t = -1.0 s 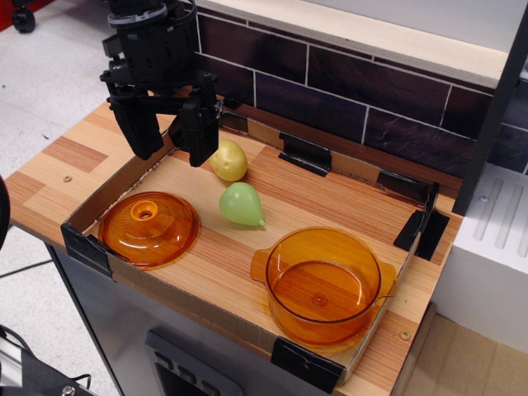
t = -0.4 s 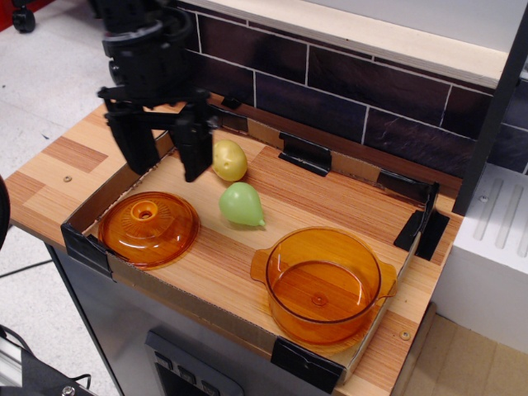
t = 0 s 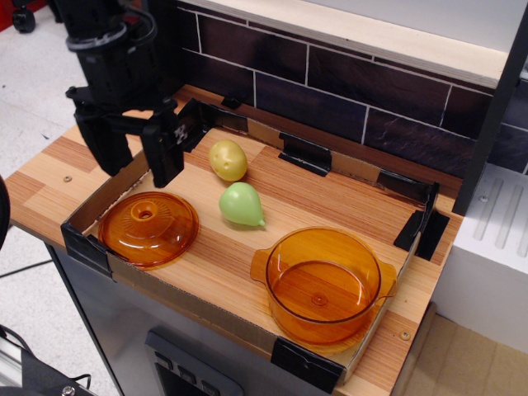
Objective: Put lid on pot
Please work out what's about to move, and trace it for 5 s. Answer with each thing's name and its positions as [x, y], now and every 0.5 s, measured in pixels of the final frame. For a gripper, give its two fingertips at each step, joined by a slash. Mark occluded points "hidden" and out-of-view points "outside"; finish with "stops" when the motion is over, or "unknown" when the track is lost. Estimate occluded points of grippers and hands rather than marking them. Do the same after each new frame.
orange transparent lid: [148, 229] [148, 229] [148, 229] [148, 222] [147, 216] [147, 210] [191, 212] [251, 223] [329, 266] [333, 277] [325, 275]
black robot gripper: [116, 172]/[164, 184] [108, 186]/[156, 202] [114, 210]/[162, 226] [116, 206]/[158, 219] [118, 202]/[154, 212] [121, 198]/[150, 205] [165, 198]/[196, 205] [224, 207]/[260, 215] [306, 249]/[345, 261] [314, 264]/[351, 276] [304, 263]/[339, 274]

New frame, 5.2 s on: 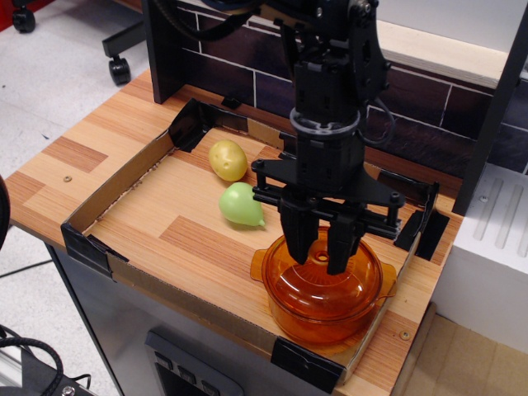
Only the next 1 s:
black robot gripper: [299, 262]/[335, 273] [292, 262]/[345, 279] [276, 253]/[347, 274]

